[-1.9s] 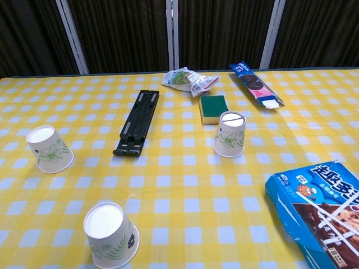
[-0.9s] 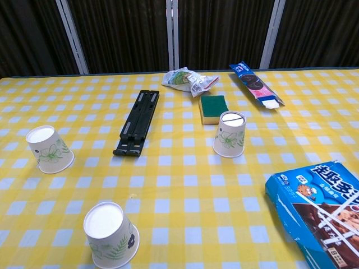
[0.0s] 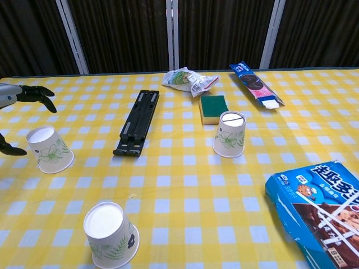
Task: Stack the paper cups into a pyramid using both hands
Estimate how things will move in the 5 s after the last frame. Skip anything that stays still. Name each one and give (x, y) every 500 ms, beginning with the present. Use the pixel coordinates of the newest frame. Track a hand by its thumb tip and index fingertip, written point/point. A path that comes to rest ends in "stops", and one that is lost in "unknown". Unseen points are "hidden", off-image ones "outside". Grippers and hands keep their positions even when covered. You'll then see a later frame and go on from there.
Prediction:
white floral paper cup: (50, 150) (49, 150) (48, 150) (56, 152) (68, 186) (74, 221) (70, 241) (70, 249) (73, 251) stops
white floral paper cup: (111, 235) (111, 235) (111, 235) (111, 235) (111, 235) (118, 247) (122, 254) stops
left robot hand: (26, 153)/(55, 112) (37, 147)/(61, 120) (35, 151)/(53, 132) (41, 154)/(61, 132) (49, 189)/(77, 164) (53, 225)/(86, 197) (47, 246)/(85, 218) (39, 258)/(98, 205) (27, 249)/(99, 166) (2, 186)/(52, 94) outside

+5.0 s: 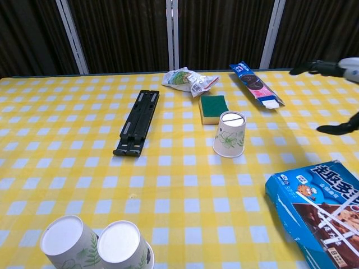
floral paper cup with black-marked base: (229, 134) (229, 134) (229, 134) (225, 138) (201, 132) (165, 152) (140, 183) (119, 195) (103, 200) (86, 210) (81, 217)
right robot hand: (317, 129)/(291, 73) (253, 136)/(231, 95) (246, 132)/(231, 108) (237, 134)/(228, 114) (217, 127)/(205, 104) (189, 145)/(169, 114) (166, 175)/(143, 140) (145, 187)/(122, 150) (128, 192)/(108, 155) (111, 203)/(89, 165) (105, 210)/(84, 170)

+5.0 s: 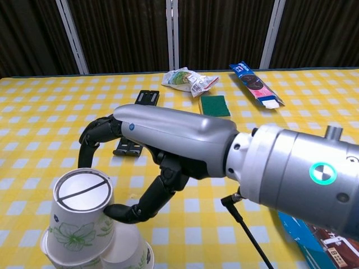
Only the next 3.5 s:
floral paper cup with black-marked base: (81, 217) (82, 219) (87, 222) (96, 219) (98, 217) stops
right robot hand: (105, 210)/(84, 170) (106, 214)/(84, 174) (110, 218)/(86, 177) (114, 216)/(86, 175) (120, 211)/(84, 156) (148, 185)/(109, 124) (232, 138)/(201, 87) outside

